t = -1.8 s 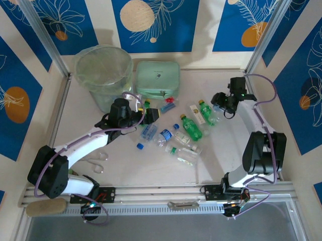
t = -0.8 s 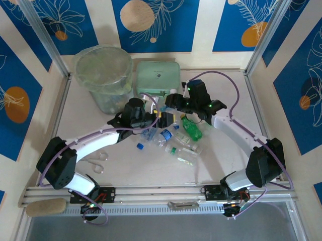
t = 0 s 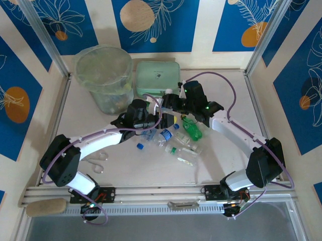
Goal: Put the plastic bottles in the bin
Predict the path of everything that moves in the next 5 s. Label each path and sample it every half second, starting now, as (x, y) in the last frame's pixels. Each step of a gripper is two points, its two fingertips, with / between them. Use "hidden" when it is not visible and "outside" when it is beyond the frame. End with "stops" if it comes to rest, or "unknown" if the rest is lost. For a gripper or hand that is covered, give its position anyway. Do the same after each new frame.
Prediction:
clear bottle with blue label and white cap: (168, 107) (164, 108) (152, 95) (123, 65) (102, 53) (102, 59) hidden hidden hidden hidden hidden
robot's left gripper: (169, 117)/(176, 119) (164, 117)/(172, 118) (154, 111)/(162, 113) (121, 70)/(132, 71) (101, 61)/(113, 61) (99, 69)/(112, 68) (97, 69)/(115, 68) (97, 67)/(114, 64) (129, 94)/(142, 94) (139, 114)/(151, 113) (137, 118)/(149, 116)
robot's right gripper: (163, 101)/(171, 104) (165, 98)/(175, 102) (175, 100)/(185, 106) (175, 100)/(185, 107) (179, 104)/(192, 111) (181, 105)/(195, 113) (182, 105)/(195, 113) (181, 107)/(194, 115) (194, 104)/(209, 112) (192, 106)/(206, 107) (186, 108)/(198, 105)

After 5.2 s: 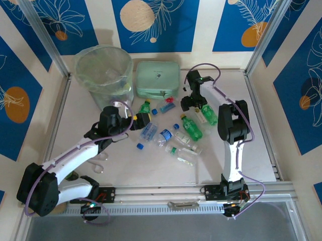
clear square bottle with cream label: (198, 117) (198, 117) (198, 117) (195, 112) (183, 108) (169, 113) (167, 113) (166, 112) (154, 100) (124, 56) (102, 48)
robot's left gripper: (137, 117)/(150, 116) (138, 118)/(150, 116) (137, 118)/(150, 117) (141, 119)/(153, 118) (158, 120)/(170, 121) (166, 123)/(177, 125) (167, 122)/(174, 123) (165, 124)/(172, 124) (155, 109)/(163, 110) (124, 66)/(134, 68) (98, 58)/(109, 59)
robot's right gripper: (187, 109)/(199, 105) (188, 112)/(200, 108) (189, 113)/(197, 109) (189, 101)/(197, 98) (176, 98)/(185, 97) (163, 102)/(171, 104) (162, 102)/(170, 104) (172, 97)/(180, 102) (176, 96)/(185, 102) (168, 99)/(180, 105) (168, 102)/(180, 108)

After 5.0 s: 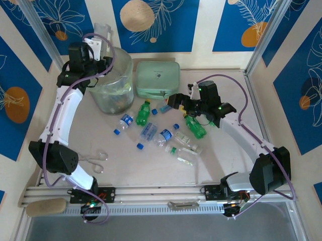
green bottle with yellow cap: (210, 114) (210, 114) (210, 114) (210, 114) (210, 114) (210, 114) (211, 114) (212, 114) (212, 114) (208, 112) (186, 108)
robot's left gripper: (98, 58)/(109, 60) (98, 69)/(109, 70) (95, 69)/(111, 70) (94, 68)/(112, 66) (127, 96)/(140, 96) (147, 115)/(160, 116) (145, 117)/(159, 118) (143, 117)/(157, 117) (142, 117)/(157, 118) (142, 117)/(157, 117) (149, 114)/(162, 116)
robot's right gripper: (168, 102)/(180, 108) (169, 105)/(182, 110) (170, 105)/(183, 110) (173, 105)/(186, 110) (185, 105)/(201, 109) (200, 108)/(217, 108) (203, 110)/(218, 108) (205, 111)/(218, 110) (206, 112)/(216, 111) (205, 105)/(215, 107) (180, 97)/(188, 101)

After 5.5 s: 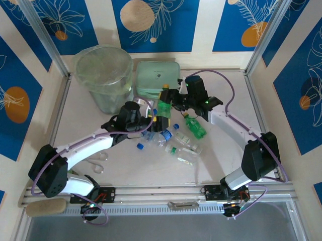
green bottle with yellow cap: (165, 104) (162, 107) (160, 106) (159, 107) (144, 88) (113, 57) (101, 55) (103, 64) (104, 78) (105, 86) (105, 86)
robot's left gripper: (157, 119)/(169, 121) (158, 116)/(168, 117) (159, 116)/(167, 117) (158, 116)/(166, 117) (144, 102)/(153, 102) (109, 60)/(120, 60) (97, 65)/(108, 64) (97, 70)/(111, 69) (95, 72)/(110, 70) (108, 114)/(119, 111) (113, 128)/(126, 126)
robot's right gripper: (161, 97)/(168, 101) (158, 101)/(165, 105) (157, 101)/(163, 105) (159, 100)/(169, 107) (168, 101)/(178, 108) (164, 104)/(176, 111) (166, 107)/(179, 113) (167, 108)/(180, 114) (167, 108)/(181, 113) (165, 110)/(179, 115) (163, 111)/(176, 117)

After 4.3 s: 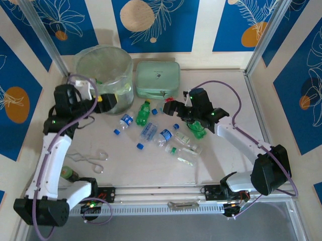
small clear bottle with blue label and blue cap: (125, 122) (125, 122) (125, 122) (125, 122) (126, 122) (126, 122) (125, 121) (131, 122) (137, 101) (130, 80) (118, 70)
robot's left gripper: (104, 98)/(116, 96) (112, 128)/(123, 125) (113, 126)/(127, 125) (116, 117)/(130, 117) (121, 122)/(133, 122) (121, 123)/(131, 123) (121, 120)/(129, 120) (127, 125)/(136, 126) (136, 102)/(145, 103) (113, 65)/(124, 67) (98, 58)/(110, 60)
robot's right gripper: (165, 109)/(179, 115) (163, 111)/(177, 116) (162, 112)/(176, 117) (163, 113)/(177, 118) (164, 112)/(178, 117) (164, 112)/(178, 117) (164, 112)/(178, 117) (164, 110)/(177, 116) (164, 110)/(178, 115) (167, 110)/(181, 116) (174, 108)/(187, 115)

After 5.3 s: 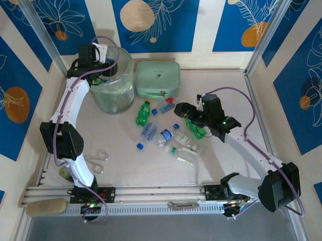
small clear bottle with blue label and blue cap: (110, 63) (110, 78) (109, 93) stops
green bottle with yellow cap: (195, 126) (195, 126) (195, 126) (195, 126) (195, 126) (195, 126) (195, 126) (188, 115) (178, 109) (171, 110) (171, 110)
robot's left gripper: (102, 64)/(114, 66) (100, 63)/(117, 65) (109, 77)/(125, 77) (138, 109)/(152, 111) (142, 117)/(156, 118) (141, 117)/(155, 118) (141, 119)/(155, 119) (147, 121)/(162, 122) (165, 123)/(178, 127) (167, 120)/(179, 123) (168, 119)/(176, 122)
robot's right gripper: (177, 109)/(190, 116) (178, 110)/(191, 116) (184, 107)/(200, 112) (184, 116)/(201, 115) (187, 125)/(201, 119) (188, 127)/(200, 122) (190, 125)/(199, 122) (184, 106)/(194, 106) (173, 103)/(181, 107) (165, 104)/(173, 108) (164, 104)/(172, 108)

